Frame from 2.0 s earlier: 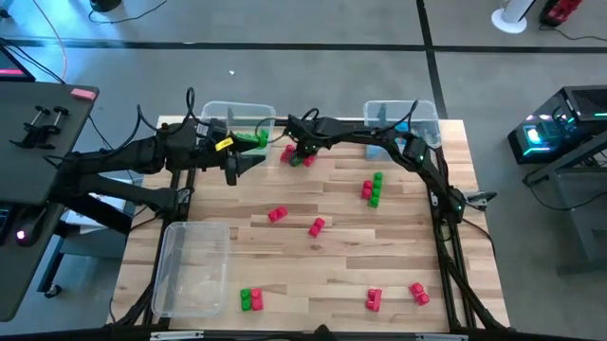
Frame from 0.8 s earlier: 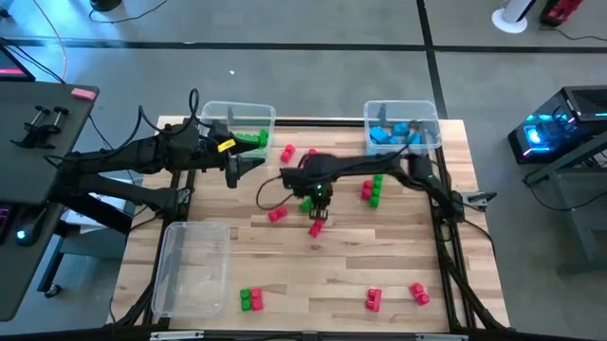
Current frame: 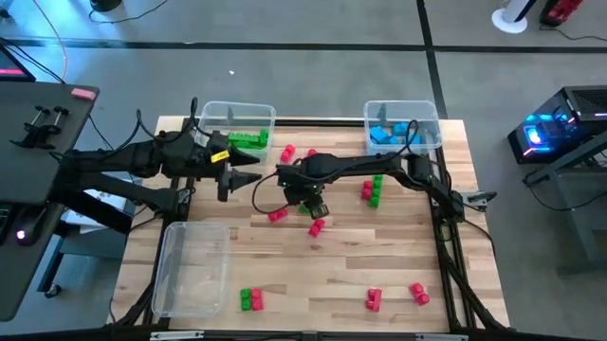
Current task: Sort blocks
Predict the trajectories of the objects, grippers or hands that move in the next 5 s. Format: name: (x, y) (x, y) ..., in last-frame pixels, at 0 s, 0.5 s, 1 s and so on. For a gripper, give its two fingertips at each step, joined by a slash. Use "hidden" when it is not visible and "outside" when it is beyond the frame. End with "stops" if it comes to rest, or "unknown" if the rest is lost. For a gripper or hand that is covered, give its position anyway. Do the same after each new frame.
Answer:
small green block: (306, 205) (306, 205) (306, 205) (305, 206) (294, 189) (275, 159) (261, 153) (253, 147) (251, 143) (247, 134) (241, 120)
robot's left gripper: (260, 161)/(261, 175) (259, 157)/(262, 171) (259, 157)/(262, 171) (259, 157)/(262, 171) (251, 145)/(253, 162) (211, 118)/(220, 134) (253, 139)/(256, 157) (255, 139)/(257, 156) (255, 141)/(256, 148) (232, 118)/(237, 123) (240, 121)/(245, 122)
robot's right gripper: (308, 203)/(305, 196) (315, 202)/(311, 195) (314, 201)/(310, 195) (313, 202)/(311, 199) (301, 191)/(301, 190) (284, 159)/(284, 159) (263, 155)/(263, 155) (258, 153)/(258, 153) (254, 153)/(254, 153) (267, 140)/(270, 128) (280, 142)/(284, 130)

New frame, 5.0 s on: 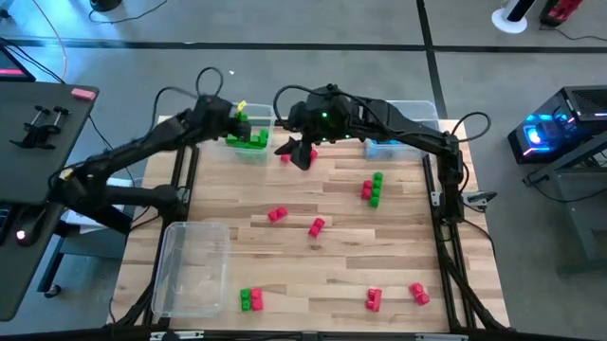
small green block: (241, 120) (247, 125) (253, 130) (258, 134) stops
robot's left gripper: (240, 121)/(245, 122) (237, 111)/(250, 118) (261, 158)/(264, 170) (271, 233)/(268, 251) (264, 261)/(264, 279) (254, 254)/(253, 269) (255, 288)/(255, 288) (246, 302)/(246, 302) (244, 304)/(244, 304) (255, 279)/(255, 279) (284, 272)/(284, 272)
robot's right gripper: (280, 142)/(284, 130) (286, 162)/(289, 149) (293, 161)/(295, 147) (298, 166)/(297, 152) (309, 204)/(309, 203) (324, 263)/(324, 263) (331, 282)/(331, 282) stops

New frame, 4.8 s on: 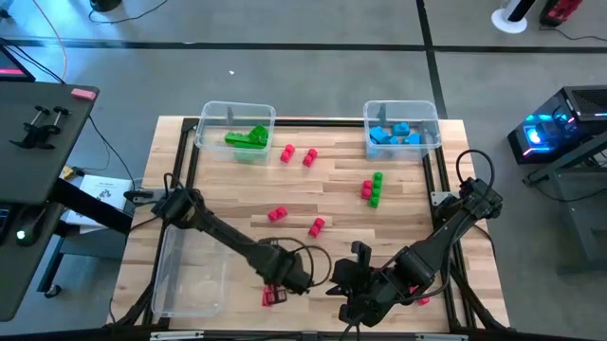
robot's left gripper: (273, 273)/(273, 273) (289, 274)/(289, 274) (273, 263)/(273, 263) (283, 277)/(282, 278) (300, 265)/(289, 275) (301, 266)/(288, 277) (300, 267)/(287, 277) (295, 268)/(290, 272) (285, 218)/(282, 223) (252, 115)/(256, 121) (238, 109)/(248, 118)
robot's right gripper: (331, 282)/(331, 282) (331, 282)/(331, 282) (332, 286)/(332, 286) (340, 295)/(340, 295) (336, 289)/(336, 289) (334, 283)/(334, 283) (334, 283)/(334, 283) (334, 283)/(334, 283) (335, 284)/(335, 284) (332, 273)/(332, 273) (316, 238)/(316, 238)

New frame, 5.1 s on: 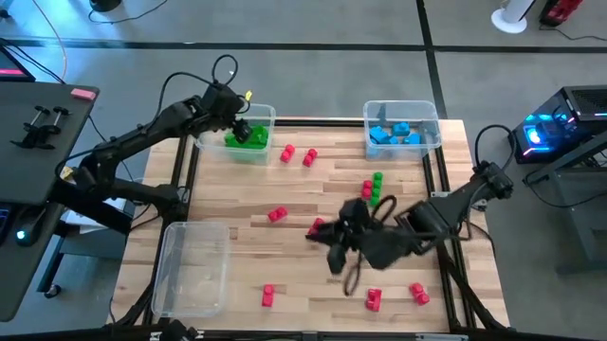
long green block: (376, 189) (376, 189) hidden hidden hidden hidden (377, 188) (381, 190) (367, 180) (347, 160) (334, 156)
robot's left gripper: (235, 110)/(246, 121) (265, 117)/(273, 127) (300, 146)/(306, 161) (274, 102)/(277, 116) (273, 105)/(275, 118) (275, 111)/(277, 123) (276, 112)/(278, 125) (278, 117)/(279, 131) (283, 122)/(283, 137) (317, 144)/(310, 159) (320, 144)/(314, 158)
robot's right gripper: (314, 228)/(314, 228) (356, 164)/(356, 164) (377, 184)/(377, 184) (379, 204)/(383, 204) (369, 203)/(378, 203) (376, 202)/(385, 201) (376, 194)/(386, 194) (384, 198)/(384, 198) (388, 199)/(389, 199) (339, 163)/(339, 163) (317, 170)/(317, 170)

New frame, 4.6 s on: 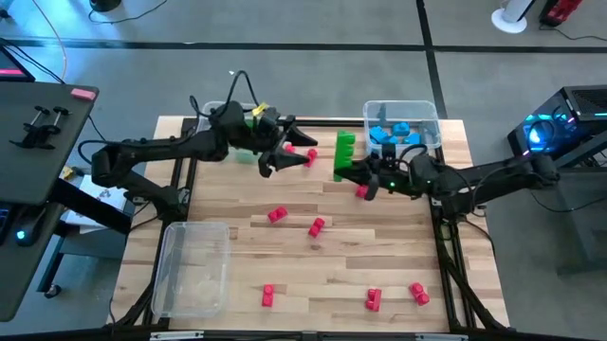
long green block: (343, 156) (332, 155) (320, 155) (313, 156) (302, 145) (265, 139) (238, 139) stops
red block: (277, 214) (277, 214) (277, 214) (277, 214) (277, 214) (277, 214) (277, 214) (277, 214) (277, 214) (279, 214) (252, 193)
robot's left gripper: (317, 145)/(310, 160) (319, 147)/(312, 161) (318, 156)/(308, 169) (323, 149)/(320, 165) (317, 149)/(317, 155) (243, 106)/(248, 110) (231, 116)/(244, 126) (274, 165)/(275, 184) (278, 204)/(280, 223) (275, 216)/(276, 224) (260, 182)/(262, 186)
robot's right gripper: (338, 163)/(338, 163) (315, 169)/(315, 169) (315, 162)/(315, 162) (312, 161)/(312, 161) (311, 164)/(313, 161) (327, 151)/(333, 143) (327, 151)/(333, 143) (331, 151)/(336, 143) stops

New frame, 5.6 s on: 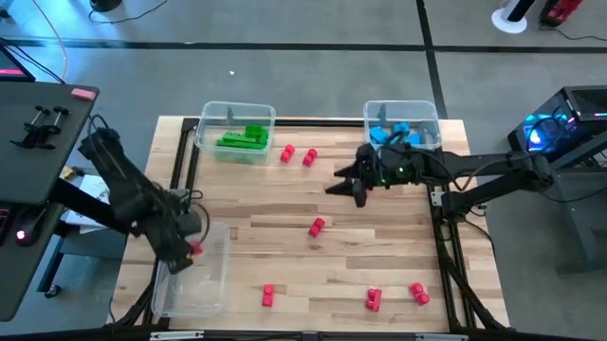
red block: (193, 249) (199, 262) (205, 274) (208, 279) (208, 279) (208, 279) (208, 279) (208, 279) (208, 279) (205, 281) (202, 282)
red block: (419, 294) hidden hidden hidden hidden (417, 296) (371, 285) (278, 252) (218, 250) (209, 253) (211, 262)
robot's left gripper: (185, 250)/(187, 254) (190, 259)/(188, 276) (237, 231)/(236, 247) (266, 211)/(268, 227) (268, 214)/(269, 229) (266, 190)/(263, 206) (213, 142)/(204, 157) (226, 158)/(222, 172) stops
robot's right gripper: (329, 183)/(333, 174) (331, 232)/(335, 228) (373, 318)/(381, 312) (418, 295)/(431, 292) (417, 292)/(429, 286) (421, 294)/(423, 293) (383, 282)/(384, 282) (280, 249)/(280, 249) (219, 247)/(219, 247) (209, 244)/(210, 241) (223, 244)/(226, 230)

